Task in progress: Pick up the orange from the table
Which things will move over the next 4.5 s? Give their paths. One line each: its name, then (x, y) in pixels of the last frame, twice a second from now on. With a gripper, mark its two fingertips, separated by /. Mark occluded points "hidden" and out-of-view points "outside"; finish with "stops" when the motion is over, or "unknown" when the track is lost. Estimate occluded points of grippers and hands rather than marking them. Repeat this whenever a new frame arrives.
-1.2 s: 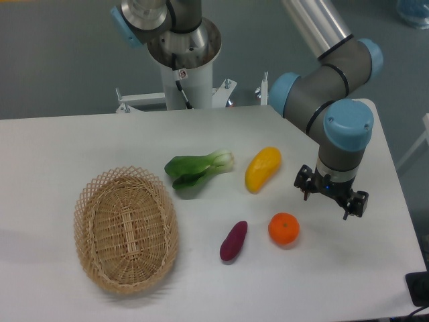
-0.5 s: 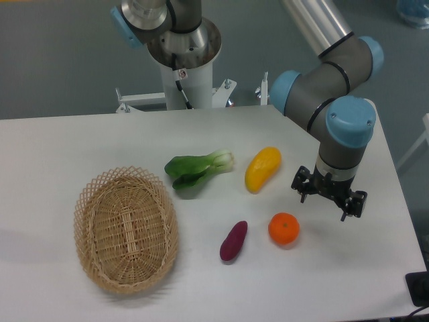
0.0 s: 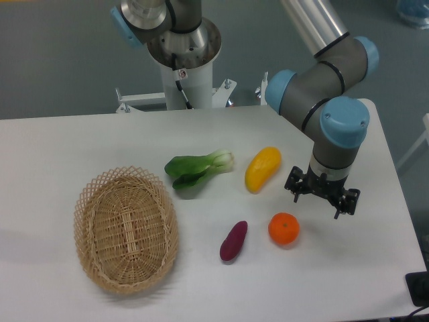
orange: (284, 229) (284, 229) (284, 229) (284, 229) (284, 229) (286, 230) (297, 230) (309, 228) (318, 223) (323, 221)
gripper: (336, 213)/(299, 198) (321, 224)/(285, 210) (311, 229)/(276, 214) (306, 232)/(272, 217) (303, 235)/(270, 219) (302, 236)/(273, 222) (312, 236)/(284, 224) (326, 236)/(297, 224) (337, 226)/(307, 214) (340, 226)/(310, 213)

